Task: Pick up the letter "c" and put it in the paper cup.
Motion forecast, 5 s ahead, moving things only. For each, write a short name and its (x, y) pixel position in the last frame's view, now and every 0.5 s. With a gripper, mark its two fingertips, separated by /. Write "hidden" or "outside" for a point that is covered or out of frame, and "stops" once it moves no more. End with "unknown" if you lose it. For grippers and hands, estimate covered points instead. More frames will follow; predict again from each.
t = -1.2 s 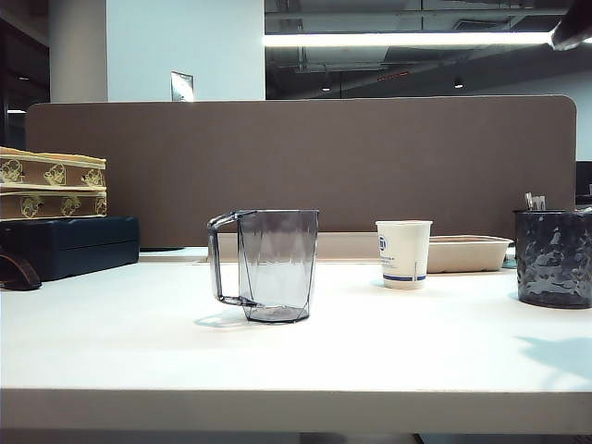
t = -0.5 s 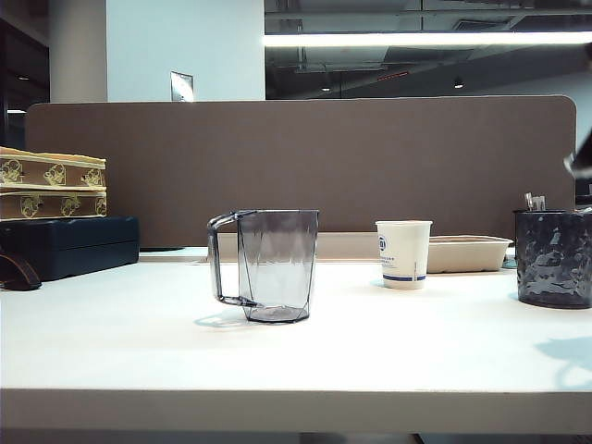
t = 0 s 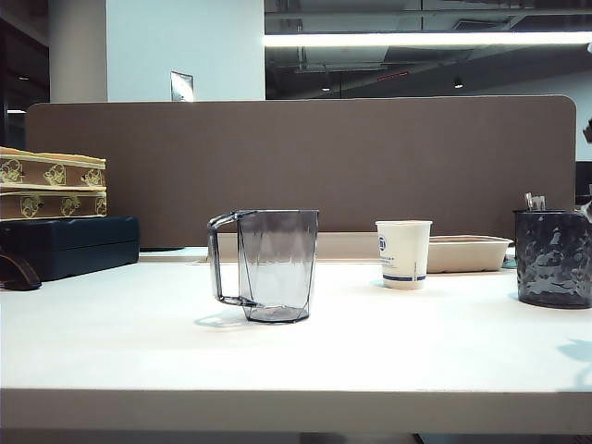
robot's right gripper: (590, 210)/(590, 210) outside outside outside outside outside outside outside outside outside outside

